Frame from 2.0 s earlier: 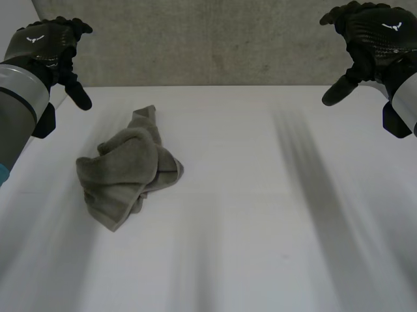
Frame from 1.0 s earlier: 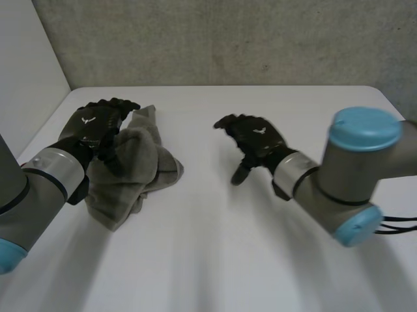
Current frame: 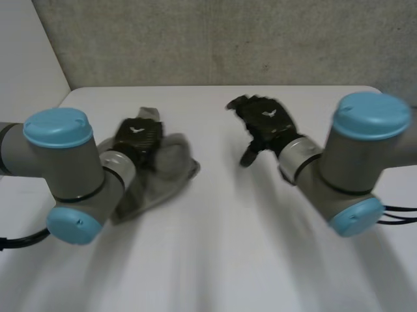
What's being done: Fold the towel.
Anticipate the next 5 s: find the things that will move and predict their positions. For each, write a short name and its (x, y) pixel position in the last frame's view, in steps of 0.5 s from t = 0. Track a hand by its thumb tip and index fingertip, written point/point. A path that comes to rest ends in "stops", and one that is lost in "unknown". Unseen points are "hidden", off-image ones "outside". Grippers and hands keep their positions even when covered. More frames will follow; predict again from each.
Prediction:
grey towel: (149, 169) (238, 228) (240, 230) (237, 200) (221, 102) (211, 185) (225, 181) (223, 174) (223, 174) (223, 174) (226, 171)
left hand: (152, 168)/(161, 135) (207, 198)/(237, 140) (172, 235)/(203, 175) (183, 212)/(211, 163) (116, 82)/(121, 64) (110, 154)/(118, 138) (111, 153)/(119, 130) (121, 154)/(128, 100) (127, 186)/(146, 139) (128, 196)/(146, 167) (120, 173)/(130, 157)
right hand: (244, 164)/(228, 107) (280, 178)/(263, 123) (282, 230)/(247, 179) (298, 213)/(262, 170) (307, 76)/(298, 53) (300, 161)/(279, 137) (296, 142)/(270, 118) (282, 133)/(257, 83) (293, 196)/(269, 144) (288, 224)/(267, 180) (304, 203)/(286, 168)

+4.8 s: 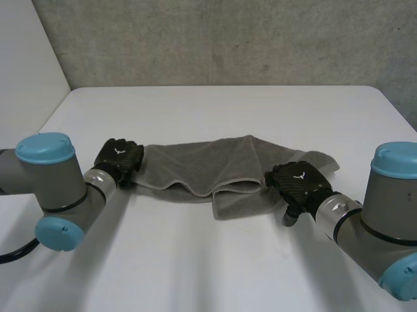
grey towel: (223, 174) (231, 167) (239, 160) (237, 194) (235, 195) (235, 195) (235, 196) (235, 195) (240, 185) (244, 178) (231, 166)
left hand: (129, 185)/(139, 168) (107, 155)/(117, 141) (85, 125)/(94, 114) (111, 166)/(123, 144) (113, 181)/(132, 136) (112, 182)/(129, 147) (112, 185)/(129, 158) (116, 188)/(133, 163) (101, 143)/(115, 126) (95, 116)/(106, 104) (101, 123)/(110, 114)
right hand: (288, 223)/(268, 183) (328, 173)/(312, 146) (367, 123)/(357, 108) (333, 145)/(325, 122) (343, 204)/(319, 151) (339, 201)/(317, 161) (336, 198)/(317, 169) (339, 196)/(322, 166) (355, 151)/(341, 123) (356, 117)/(338, 95) (334, 130)/(315, 110)

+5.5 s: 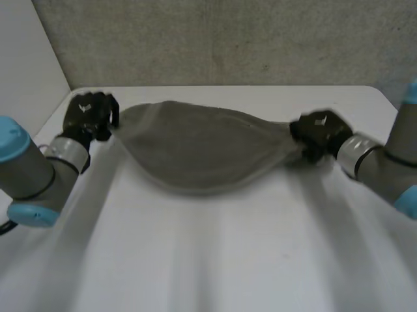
grey towel: (210, 147) (218, 159) (221, 161) (218, 163) (214, 165) (213, 164) (212, 163) (214, 152) (216, 125) (216, 104) (221, 132)
left hand: (106, 136)/(115, 126) (102, 156)/(111, 144) (99, 157)/(108, 146) (85, 151)/(94, 139) (71, 144)/(79, 132) (66, 142)/(74, 129) (68, 144)/(76, 131) (55, 125)/(65, 110) (33, 77)/(46, 58) (70, 33)/(79, 18) (72, 77)/(81, 62)
right hand: (309, 158)/(294, 135) (320, 196)/(302, 173) (347, 207)/(329, 181) (333, 218)/(314, 191) (318, 230)/(299, 201) (317, 225)/(298, 195) (321, 220)/(302, 189) (352, 175)/(337, 148) (410, 64)/(402, 44) (376, 18)/(365, 1) (378, 69)/(365, 52)

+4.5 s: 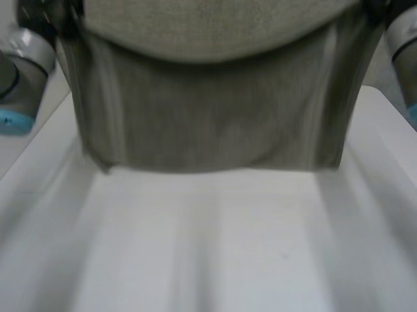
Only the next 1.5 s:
grey towel: (216, 104) (221, 132) (225, 160) (228, 176)
left hand: (70, 33)/(79, 18) (72, 77)/(81, 62) (73, 122)/(83, 106) (74, 149)/(85, 133)
right hand: (376, 18)/(365, 1) (378, 69)/(365, 52) (381, 120)/(365, 102) (382, 151)/(366, 132)

